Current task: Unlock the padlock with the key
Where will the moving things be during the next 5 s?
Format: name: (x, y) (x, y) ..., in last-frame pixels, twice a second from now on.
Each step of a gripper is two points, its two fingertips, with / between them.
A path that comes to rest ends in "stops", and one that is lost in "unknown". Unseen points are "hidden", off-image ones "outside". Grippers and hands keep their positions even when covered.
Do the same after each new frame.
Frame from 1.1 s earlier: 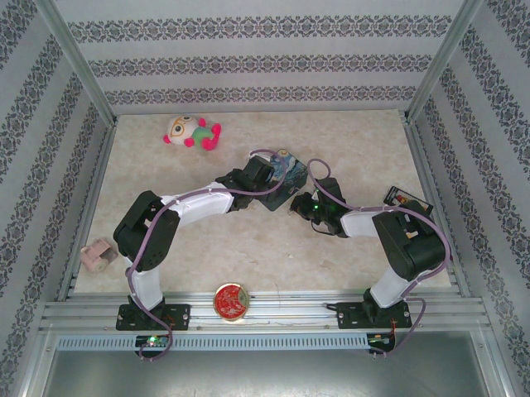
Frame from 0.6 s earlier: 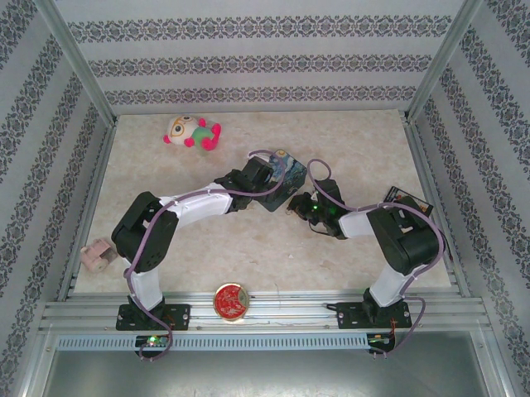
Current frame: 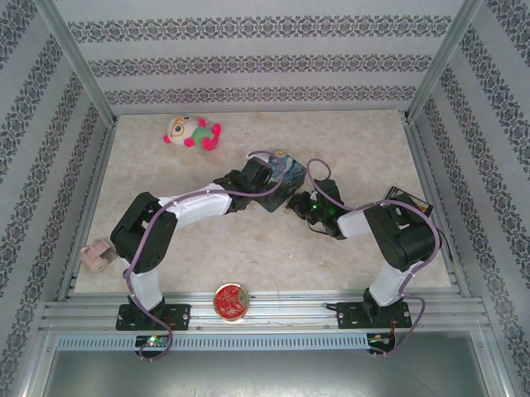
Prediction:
blue Starry Night tin box: (280, 180) (278, 181) (271, 182) (266, 182) (266, 182) (266, 182) (266, 182) (267, 182) stops
small black padlock: (291, 203) (289, 203) (295, 203) (303, 204) (318, 207) (321, 212) stops
small silver key: (287, 210) (285, 209) (290, 211) (299, 214) (316, 221) (324, 225) stops
robot's left gripper: (243, 180)/(269, 188) (240, 181)/(267, 189) (235, 181)/(262, 189) (219, 179)/(247, 185) (210, 178)/(238, 176) (210, 185)/(235, 179) (210, 186)/(235, 180) (228, 186)/(245, 180) (243, 175)/(256, 170) (242, 181)/(256, 173) (239, 186)/(253, 178)
robot's right gripper: (289, 202)/(290, 203) (289, 201)/(289, 202) (289, 202)/(290, 203) (300, 205)/(301, 206) (319, 215)/(320, 215) (324, 220)/(326, 220) (324, 220)/(326, 219) (324, 219)/(326, 219) (325, 220)/(327, 220) (325, 221)/(327, 221) (326, 216)/(331, 215)

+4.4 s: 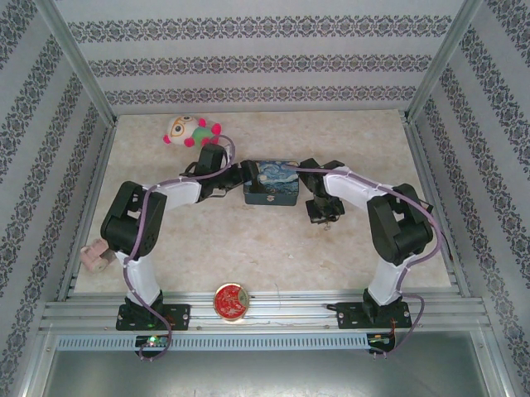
robot's left gripper: (243, 178)/(257, 171) (239, 185)/(253, 177) (233, 183)/(247, 174) (224, 180)/(239, 170) (188, 179)/(209, 167) (152, 196)/(180, 187) (148, 192)/(177, 186) (159, 190)/(188, 191) (163, 186)/(190, 190) stops
robot's right gripper: (325, 222)/(327, 221) (327, 216)/(330, 215) (321, 217)/(328, 215) (317, 209)/(325, 207) (325, 200)/(341, 200) (338, 195)/(370, 201) (360, 193)/(391, 203) (367, 189)/(398, 198) (366, 189)/(396, 198) (360, 189)/(390, 196) (347, 183)/(375, 186)

